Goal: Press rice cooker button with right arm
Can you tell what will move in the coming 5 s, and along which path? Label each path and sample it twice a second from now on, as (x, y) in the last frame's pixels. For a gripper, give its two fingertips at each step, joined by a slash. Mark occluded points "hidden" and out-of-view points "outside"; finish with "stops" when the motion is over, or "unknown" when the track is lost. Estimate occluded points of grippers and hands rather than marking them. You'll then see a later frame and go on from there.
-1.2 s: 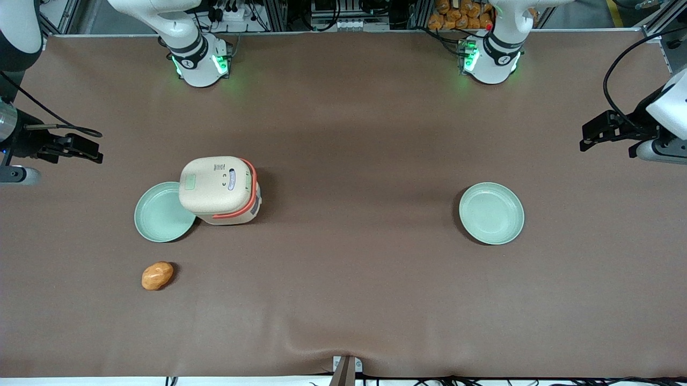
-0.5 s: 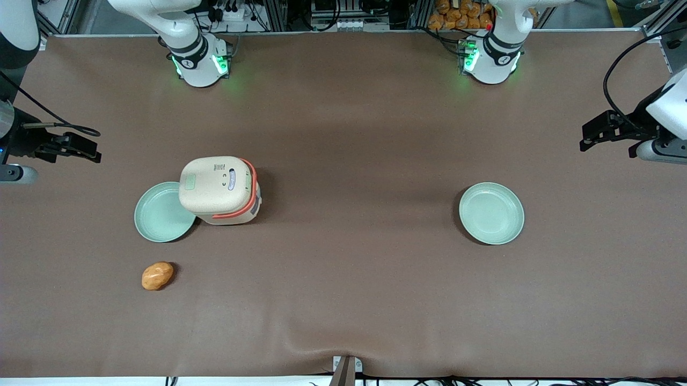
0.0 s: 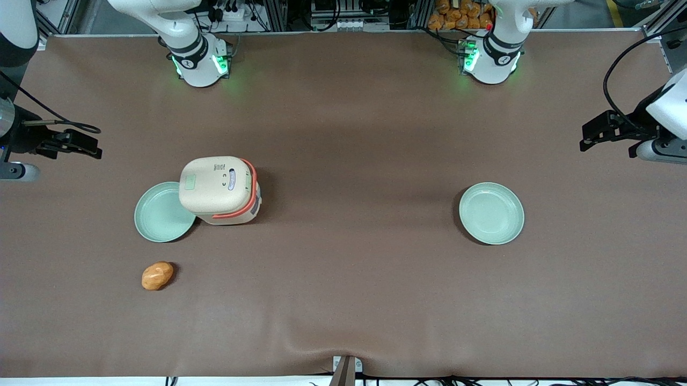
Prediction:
left gripper: (101, 158)/(101, 150) (111, 154)/(111, 147) (148, 161)/(147, 152) (171, 170)/(170, 163) (188, 175)/(187, 168) (196, 180)/(195, 173) (200, 181)/(199, 175) (198, 181)/(197, 175) (189, 182)/(188, 174) (181, 182)/(180, 174) (151, 167)/(149, 158)

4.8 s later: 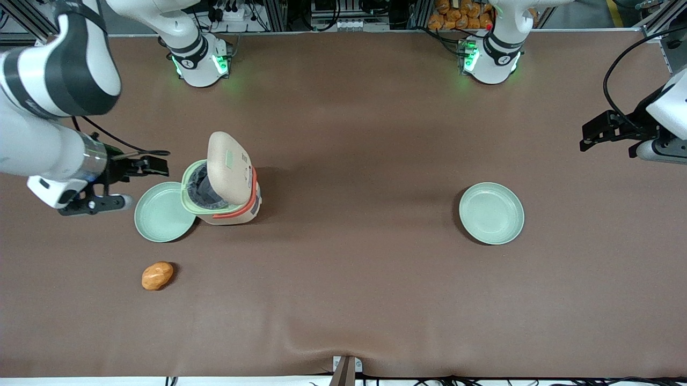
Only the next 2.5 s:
left gripper: (169, 175)/(166, 165) (121, 154)/(120, 147) (94, 150)/(95, 143) (91, 149)/(92, 141) (86, 145)/(87, 137) (86, 145)/(87, 137)

